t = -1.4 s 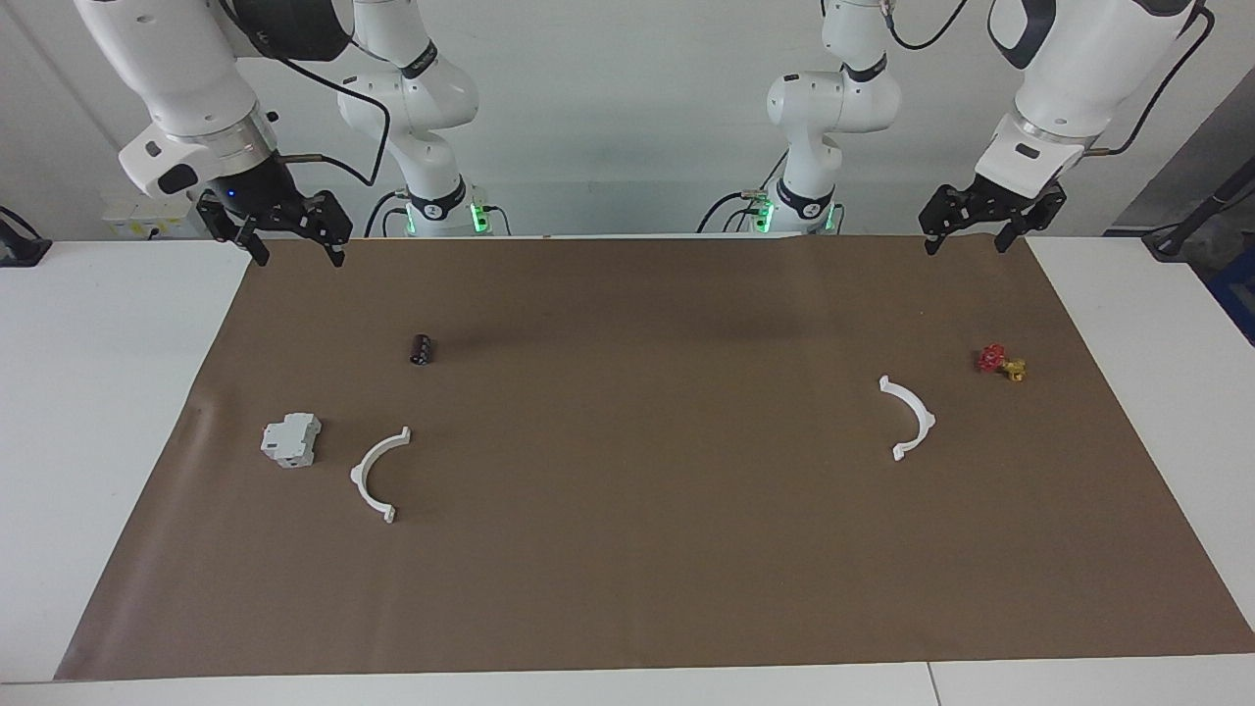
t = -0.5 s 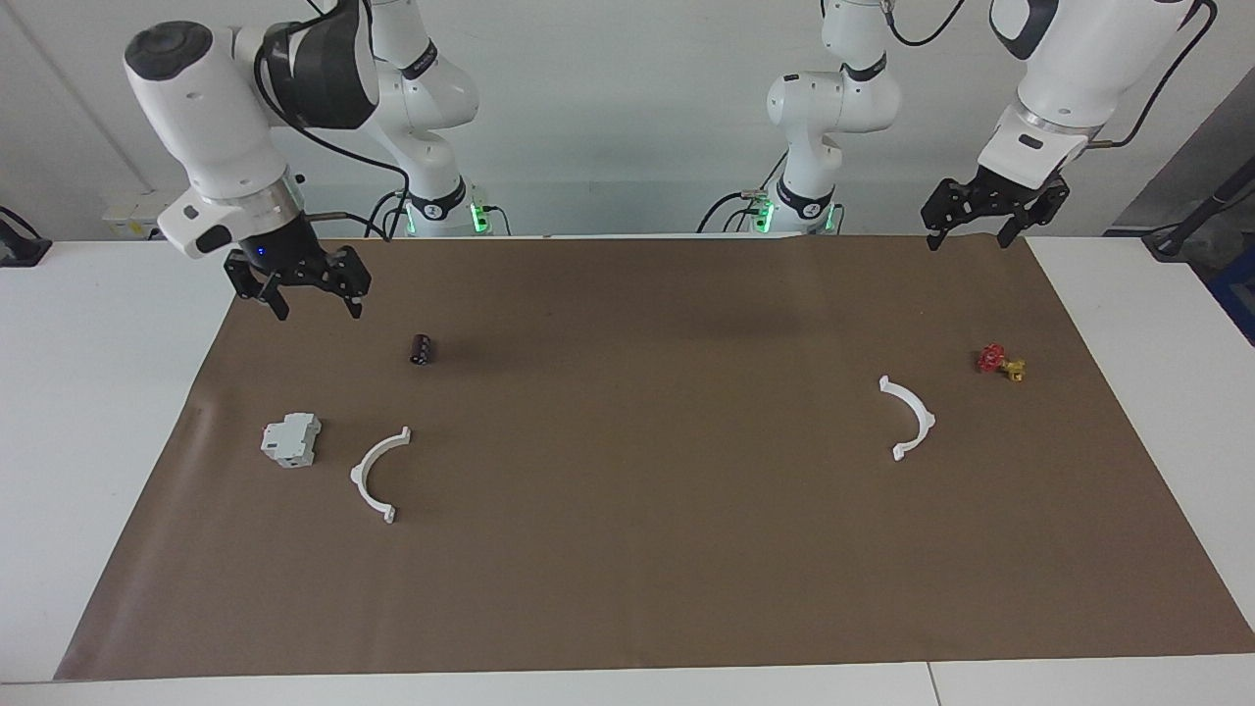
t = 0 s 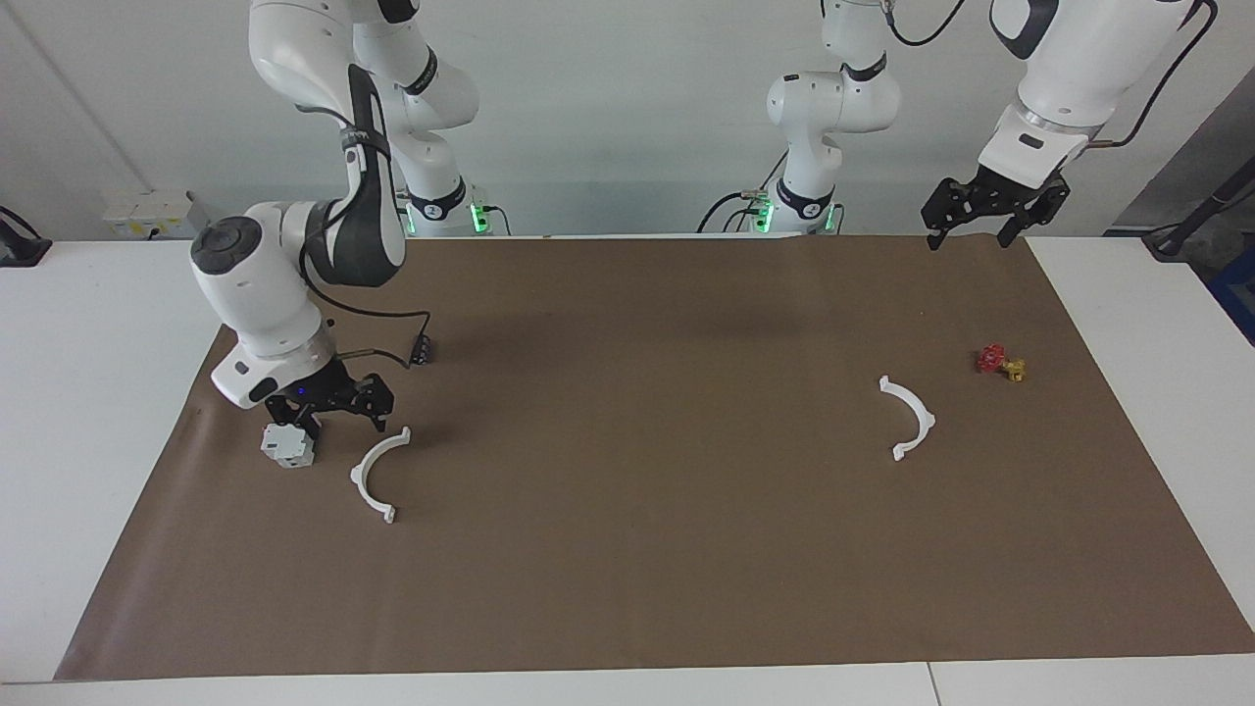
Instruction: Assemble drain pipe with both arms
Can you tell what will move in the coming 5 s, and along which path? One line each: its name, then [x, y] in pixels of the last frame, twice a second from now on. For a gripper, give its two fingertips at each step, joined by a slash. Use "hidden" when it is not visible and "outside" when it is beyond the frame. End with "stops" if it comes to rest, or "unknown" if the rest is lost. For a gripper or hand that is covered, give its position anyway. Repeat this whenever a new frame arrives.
white half-ring pipe clamp: [376, 473] [376, 473] [376, 473] [389, 469] [463, 450] [548, 430] [619, 420] [637, 412] stops
robot's right gripper: [316, 435]/[378, 428] [318, 474]/[373, 467] [331, 476]/[370, 471] [347, 477]/[360, 475] [399, 461]/[412, 461] [538, 426]/[550, 426] [594, 425]/[605, 426] [616, 414]/[627, 414] [604, 412]/[640, 412] [511, 396]/[571, 400] [347, 365]/[414, 368]

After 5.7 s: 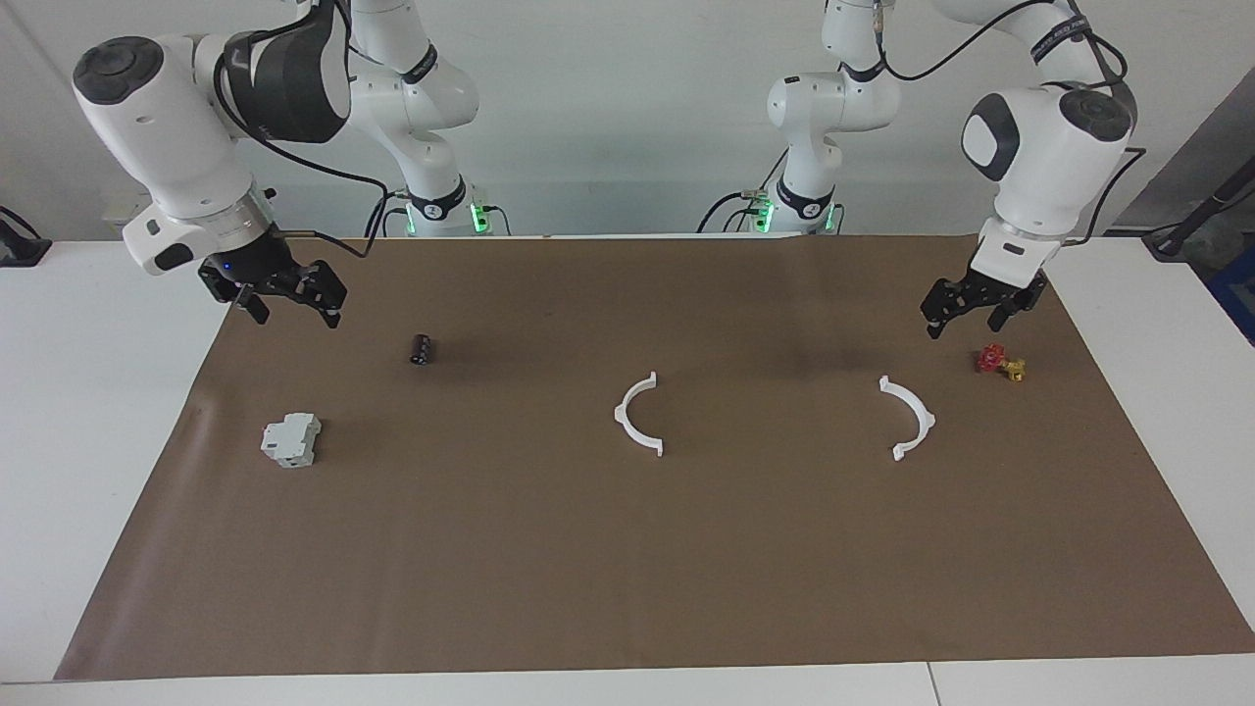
robot's left gripper: [939, 336]/[995, 328] [918, 386]/[967, 375] [910, 408]/[957, 396] [912, 410]/[957, 396] [910, 418]/[955, 404] [915, 420]/[953, 410] [917, 420]/[959, 417] [916, 423]/[957, 419] [920, 424]/[949, 421] [928, 424]/[939, 423] [923, 416]/[935, 414]
robot's right gripper: [265, 318]/[331, 322] [275, 316]/[342, 319] [270, 316]/[337, 319] [263, 315]/[330, 319] [268, 294]/[337, 296] [261, 288]/[330, 291] [251, 286]/[322, 289] stops

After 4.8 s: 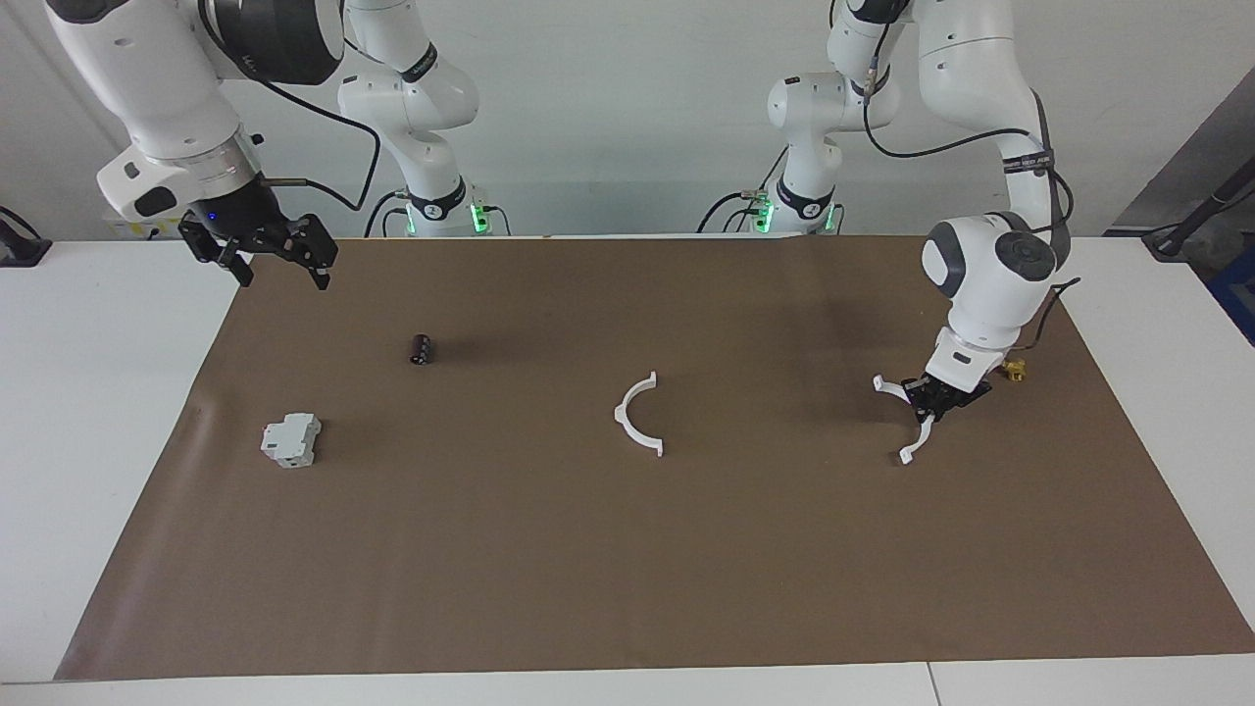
white half-ring pipe clamp: [908, 416] [881, 418] [821, 413] [761, 409] [722, 417] [699, 415] [693, 411] stops
robot's left gripper: [928, 419]/[939, 417] [902, 418]/[913, 416] [831, 417]/[843, 415] [766, 411]/[777, 409] [734, 422]/[745, 421] [709, 417]/[720, 416] stops

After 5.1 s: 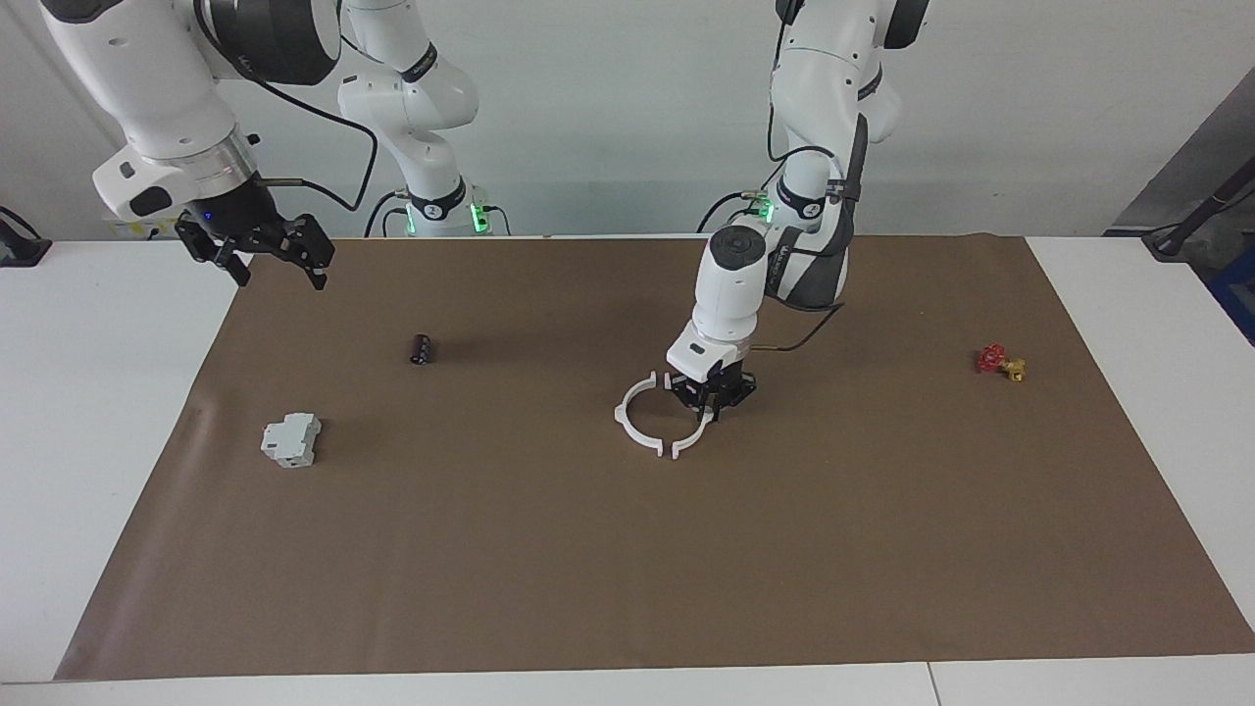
robot's left gripper: [702, 420]/[714, 419] [697, 419]/[708, 419] [697, 420]/[708, 419] [697, 420]/[708, 419] [696, 420]/[708, 420] [696, 420]/[708, 420] [684, 419]/[720, 418] [684, 419]/[720, 417] [682, 415]/[724, 412] [689, 403]/[732, 399] [716, 403]/[760, 397]

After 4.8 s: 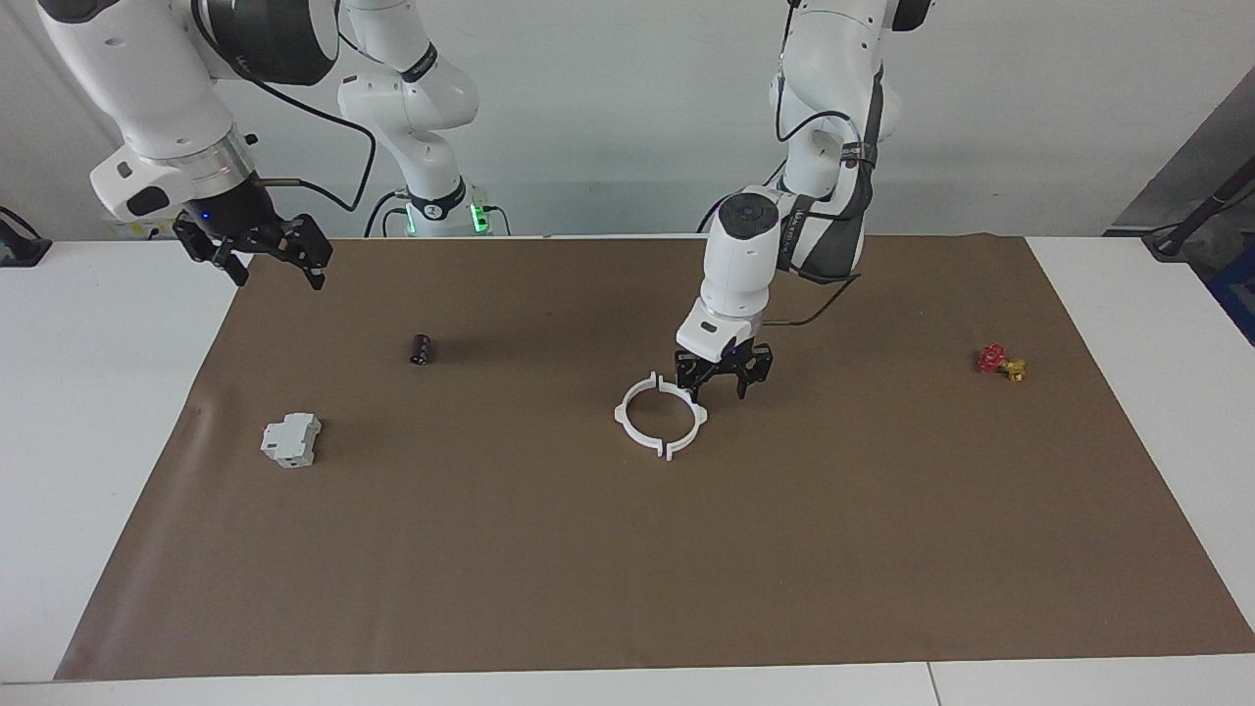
robot's left gripper: [698, 401]/[742, 397] [761, 389]/[817, 382] [888, 327]/[948, 320] [920, 286]/[982, 278] [930, 275]/[991, 266] [931, 261]/[992, 253] [931, 244]/[994, 236] [935, 243]/[998, 235] [934, 243]/[998, 236] [903, 243]/[968, 238] [898, 243]/[963, 237]

